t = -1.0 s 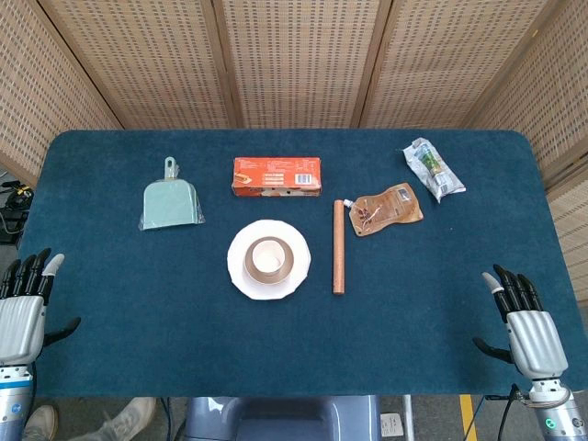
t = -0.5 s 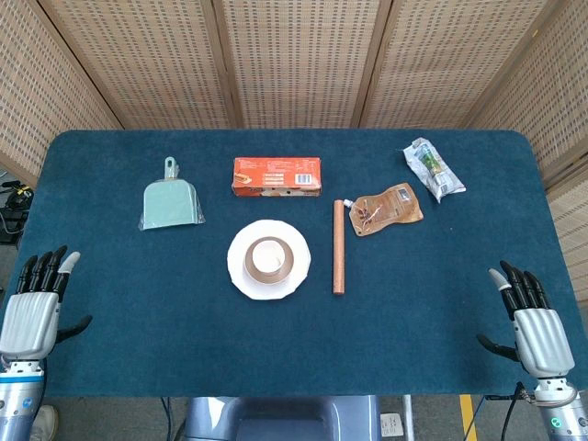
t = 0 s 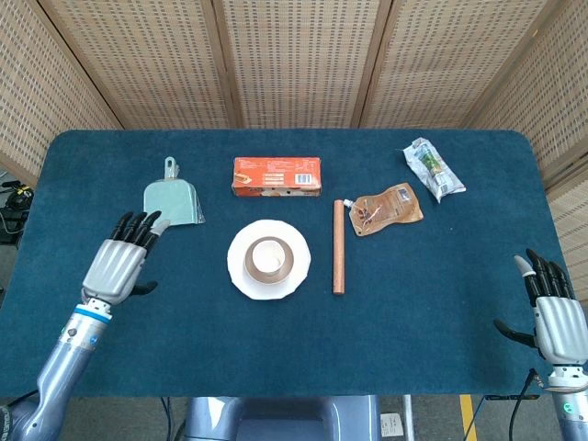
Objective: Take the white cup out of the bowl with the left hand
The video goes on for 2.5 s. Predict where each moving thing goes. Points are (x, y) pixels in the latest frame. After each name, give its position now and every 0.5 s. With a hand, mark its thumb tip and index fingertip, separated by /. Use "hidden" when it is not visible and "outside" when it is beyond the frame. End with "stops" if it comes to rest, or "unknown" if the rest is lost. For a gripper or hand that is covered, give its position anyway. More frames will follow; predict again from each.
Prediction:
white cup: (268, 256) (268, 256) (268, 256) (268, 260) (244, 241) (211, 248)
left robot hand: (156, 284)/(168, 221) (212, 268)/(239, 219) (239, 272)/(264, 227) (252, 271)/(273, 235) (228, 252)/(246, 214) (197, 260)/(211, 223)
right robot hand: (495, 322)/(515, 256) (508, 316)/(534, 253) (517, 313)/(546, 250) (521, 312)/(552, 249) (519, 312)/(551, 250) (514, 315)/(543, 251)

